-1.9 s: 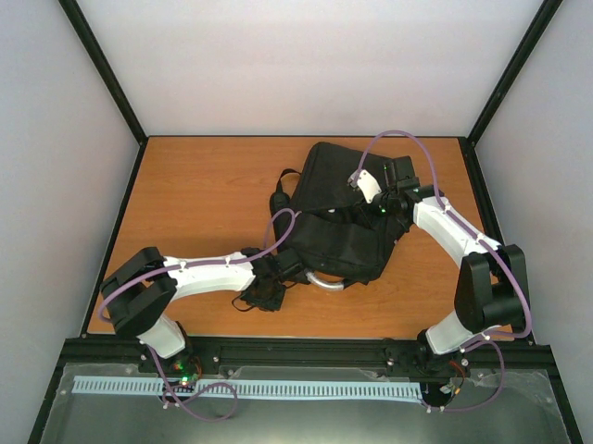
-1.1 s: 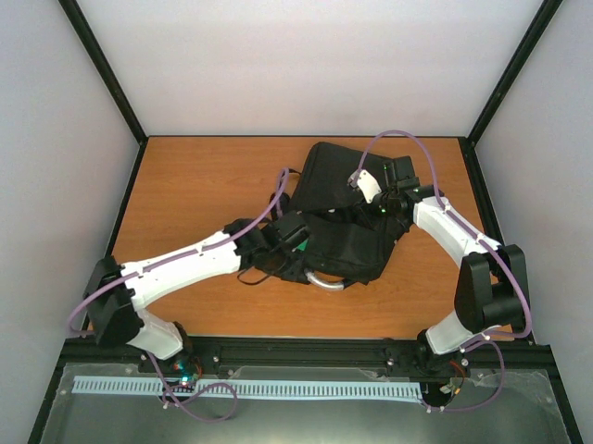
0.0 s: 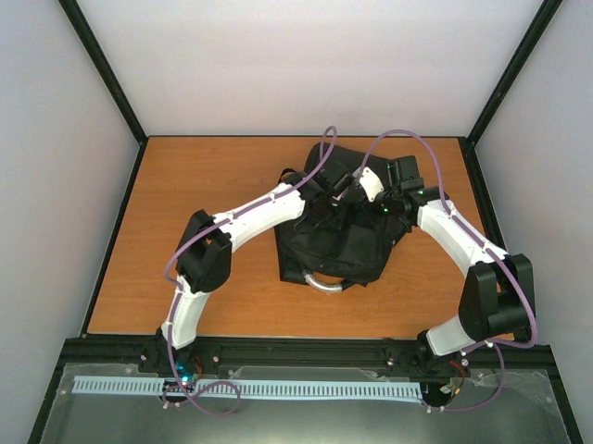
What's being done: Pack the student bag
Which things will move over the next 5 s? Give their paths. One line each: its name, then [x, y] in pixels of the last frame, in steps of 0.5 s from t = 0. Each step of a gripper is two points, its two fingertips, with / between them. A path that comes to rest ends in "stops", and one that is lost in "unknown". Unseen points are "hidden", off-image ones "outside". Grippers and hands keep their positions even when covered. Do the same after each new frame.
robot's left gripper: [328, 224]/[341, 227] [324, 241]/[334, 244] [323, 245]/[323, 245] [330, 218]/[331, 218] [328, 217]/[332, 218] [285, 212]/[317, 220] [244, 199]/[278, 201] [264, 227]/[292, 223] [288, 232]/[300, 228] [277, 231]/[291, 225] [289, 237]/[294, 234]
robot's right gripper: [353, 206]/[354, 206] [353, 206]/[353, 206] [353, 206]/[353, 206] [353, 207]/[353, 207] [352, 207]/[353, 206] [352, 208]/[352, 208] [353, 210]/[353, 210] [351, 226]/[357, 214] [346, 216]/[351, 209] [350, 227]/[354, 222] [352, 227]/[356, 222]

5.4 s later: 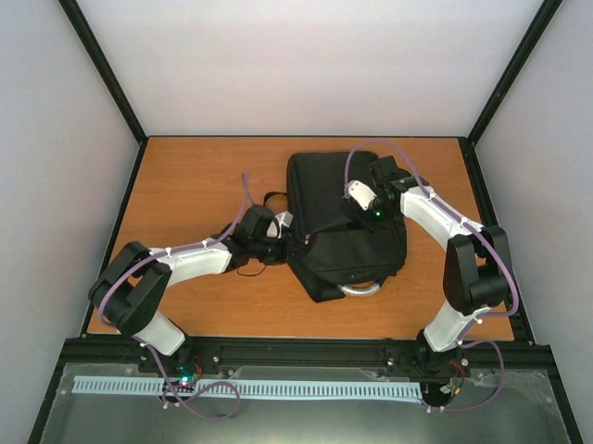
robot's left gripper: [305, 254]/[306, 254] [290, 256]/[304, 251] [290, 247]/[304, 238] [302, 241]/[305, 238] [306, 232]/[307, 231] stops
robot's right gripper: [358, 224]/[363, 217] [351, 222]/[359, 210] [325, 224]/[331, 212] [322, 230]/[328, 219] [322, 233]/[328, 221] [316, 249]/[321, 232] [312, 247]/[315, 231] [316, 238]/[318, 229] [318, 233]/[318, 232] [326, 232]/[326, 231] [346, 229]/[347, 229]

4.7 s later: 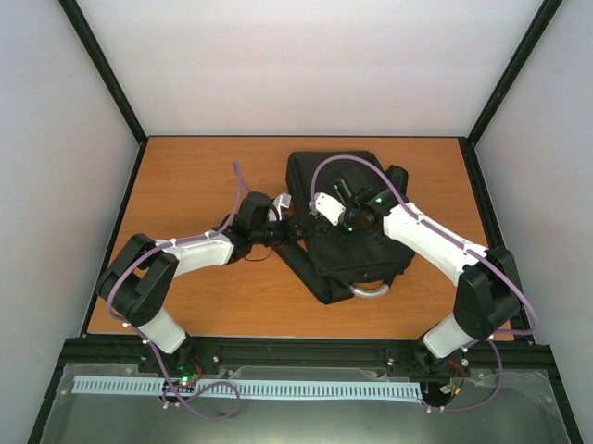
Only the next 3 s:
robot's left gripper: [311, 231]/[312, 231] [306, 235]/[307, 234] [304, 236]/[305, 235] [303, 237]/[304, 236] [303, 237]/[304, 237] [287, 231]/[311, 224] [258, 191]/[290, 193]
robot's right gripper: [330, 231]/[330, 231] [355, 227]/[355, 227] [379, 226]/[380, 225] [396, 224]/[396, 224] [396, 227]/[397, 227] [393, 217]/[407, 208] [390, 185]/[424, 171]

